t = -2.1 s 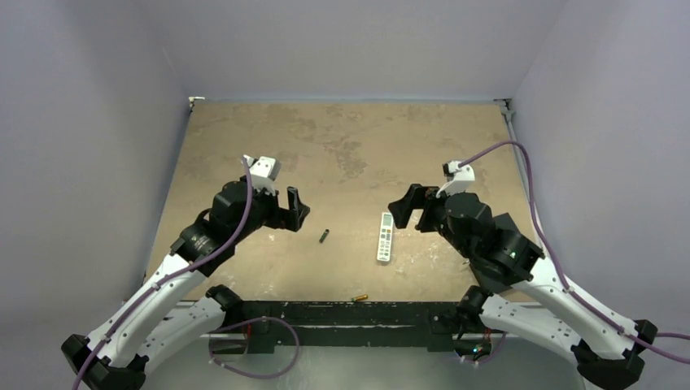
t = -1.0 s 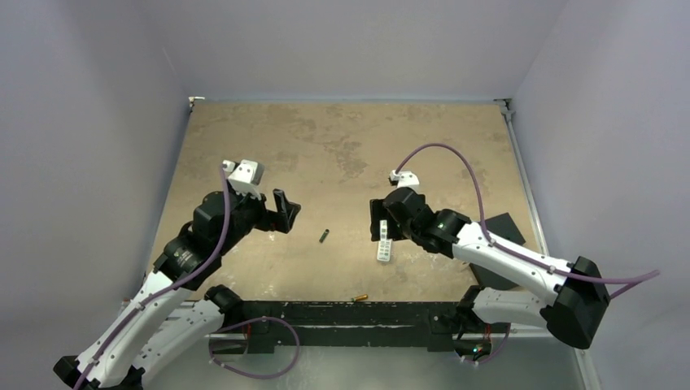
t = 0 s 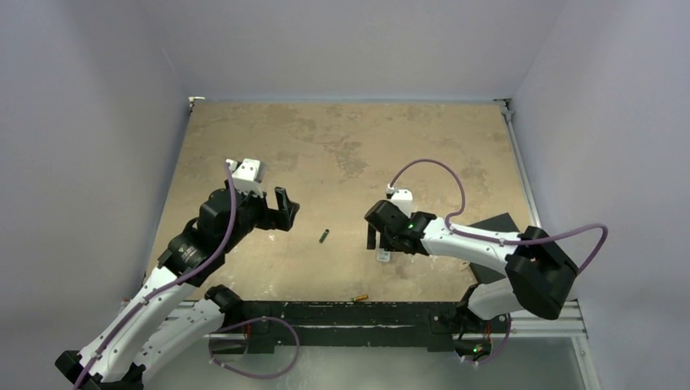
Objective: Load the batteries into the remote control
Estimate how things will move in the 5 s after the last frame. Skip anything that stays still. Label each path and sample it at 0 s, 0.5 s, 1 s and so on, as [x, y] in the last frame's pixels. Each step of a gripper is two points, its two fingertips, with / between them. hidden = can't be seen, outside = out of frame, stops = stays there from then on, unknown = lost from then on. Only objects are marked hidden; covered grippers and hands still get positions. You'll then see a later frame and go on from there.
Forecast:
white remote control: [385, 237] [385, 237] hidden hidden [374, 235] [364, 236] [351, 244] [342, 254] [338, 258] stops
robot's left gripper: [267, 198]/[297, 205] [267, 198]/[297, 205] [267, 198]/[297, 205] [267, 198]/[297, 205] [267, 199]/[298, 205] [282, 205]/[310, 213] [305, 224]/[325, 232] [317, 233]/[332, 238] [324, 238]/[335, 242] [329, 234]/[334, 242] [332, 232]/[332, 241]
robot's right gripper: [373, 241]/[400, 243] [372, 249]/[397, 250] [374, 249]/[391, 250] [376, 250]/[388, 251] [371, 249]/[384, 249] [363, 254]/[375, 251] [355, 264]/[364, 258] [352, 276]/[358, 268] [351, 284]/[355, 275] [345, 281]/[348, 272] [342, 277]/[343, 270]

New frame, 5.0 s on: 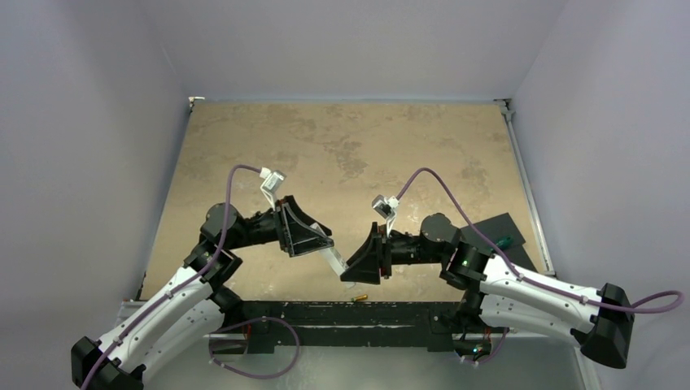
white remote control: [333, 257] [332, 257] [332, 256] [333, 253] [329, 251] [323, 251] [320, 251] [321, 250] [327, 244] [333, 237] [337, 242]
white battery cover: hidden [342, 273] [342, 271] [342, 266] [339, 263] [332, 264] [329, 264] [330, 263] [336, 257] [343, 251] [347, 256]
robot's left gripper: [332, 232]/[332, 241] [333, 232]/[332, 237] [333, 230]/[333, 234] [331, 227]/[332, 229] [325, 227]/[329, 226] [319, 232]/[324, 230] [317, 232]/[323, 230] [317, 232]/[322, 229] [317, 231]/[322, 228] [311, 233]/[327, 230] [317, 230]/[331, 235]
robot's right gripper: [342, 277]/[343, 269] [341, 275]/[341, 267] [340, 274]/[341, 266] [343, 270]/[347, 257] [337, 259]/[349, 244] [328, 267]/[341, 252] [326, 271]/[337, 259] [328, 268]/[333, 262] [328, 266]/[334, 261] [340, 257]/[345, 252] [348, 261]/[352, 255]

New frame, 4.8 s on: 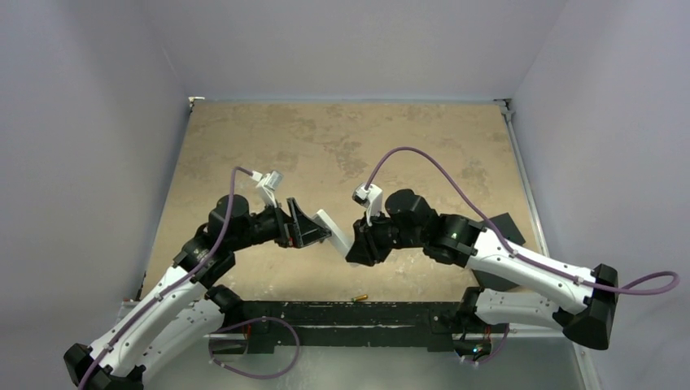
white remote control: [336, 237] [337, 252] [334, 266] [332, 270] [331, 273] [331, 272] [335, 261] [338, 252] [337, 241] stops
white battery cover: [346, 251] [349, 265] [347, 278] [345, 280] [345, 281] [345, 279] [350, 266] [354, 255] [353, 243] [350, 239] [348, 240]
robot's left gripper: [315, 230]/[330, 232] [321, 234]/[331, 245] [323, 248]/[327, 260] [322, 259]/[322, 266] [321, 264]/[321, 267] [322, 263]/[322, 266] [322, 254]/[323, 256] [323, 244]/[324, 245] [321, 235]/[322, 236] stops
robot's right gripper: [347, 257]/[351, 252] [350, 272]/[352, 266] [348, 282]/[348, 277] [347, 285]/[346, 281] [347, 286]/[347, 281] [348, 284]/[347, 278] [352, 274]/[357, 259] [361, 257]/[372, 248] [358, 245]/[368, 241] [352, 239]/[361, 236] [352, 237]/[358, 235]

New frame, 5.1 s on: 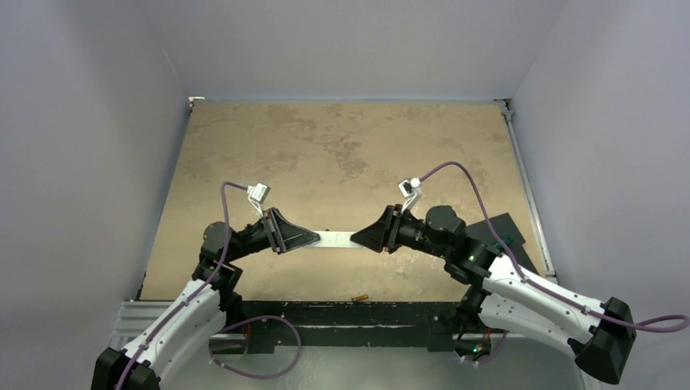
white remote control: [333, 239] [333, 239] [333, 239] [333, 239] [333, 238] [328, 235] [320, 237] stops
white battery cover: [348, 239] [351, 240] [355, 241] [357, 240] [363, 240] [373, 238] [376, 234] [377, 227] stops
robot's left gripper: [319, 236]/[319, 236] [319, 236]/[319, 236] [319, 237]/[319, 237] [319, 237]/[319, 236] [319, 236]/[319, 236] [314, 231]/[316, 231] [309, 234]/[311, 234] stops
robot's right gripper: [352, 236]/[357, 235] [355, 237]/[359, 236] [358, 239]/[364, 237] [362, 238]/[364, 238] [368, 240]/[369, 239] [377, 235]/[378, 234] [376, 233]/[377, 233] [376, 221]/[378, 221] [380, 220]/[381, 221] stops

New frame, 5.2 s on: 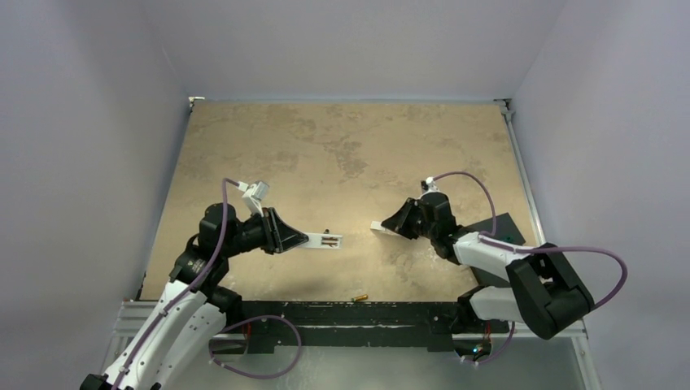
white remote control: [317, 240] [316, 240] [315, 240] [315, 240] [313, 239] [310, 237] [305, 230] [303, 226] stops
robot's left gripper: [305, 237]/[307, 237] [305, 237]/[307, 237] [304, 236]/[306, 237] [303, 237]/[306, 237] [303, 237]/[306, 237] [300, 234]/[302, 234] [295, 225]/[298, 226] [294, 223]/[298, 224] stops
robot's right gripper: [383, 223]/[384, 223] [382, 225]/[388, 228] [385, 224]/[396, 230] [388, 227]/[399, 231] [374, 251]/[386, 252] [366, 268]/[379, 268] [359, 288]/[374, 286] [354, 299]/[371, 299] stops

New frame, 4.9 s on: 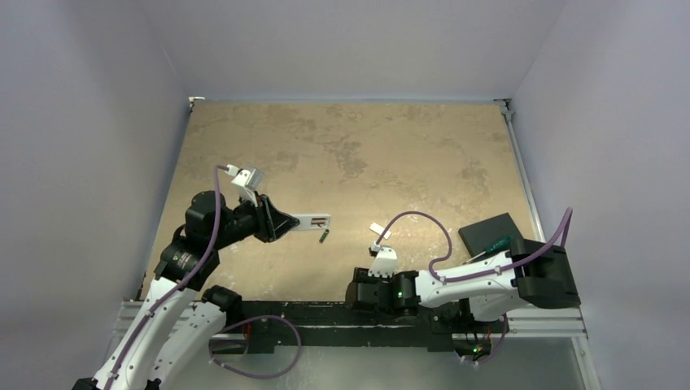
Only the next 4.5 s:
white remote control: [304, 222] [304, 222] [304, 222] [304, 222] [305, 223] [305, 223] [305, 223] [305, 223] [311, 233] [318, 244]
robot's left gripper: [295, 218]/[298, 220] [295, 218]/[298, 220] [295, 219]/[298, 220] [295, 219]/[298, 221] [295, 220]/[299, 221] [295, 220]/[299, 221] [295, 220]/[299, 221] [296, 220]/[299, 221] [298, 226]/[301, 227] [307, 241]/[309, 241]
robot's right gripper: [350, 299]/[368, 301] [348, 297]/[365, 299] [348, 294]/[364, 296] [346, 287]/[362, 288] [347, 283]/[359, 283] [350, 280]/[358, 280] [351, 280]/[361, 279] [353, 283]/[360, 282] [357, 287]/[359, 287] [370, 290]/[373, 290]

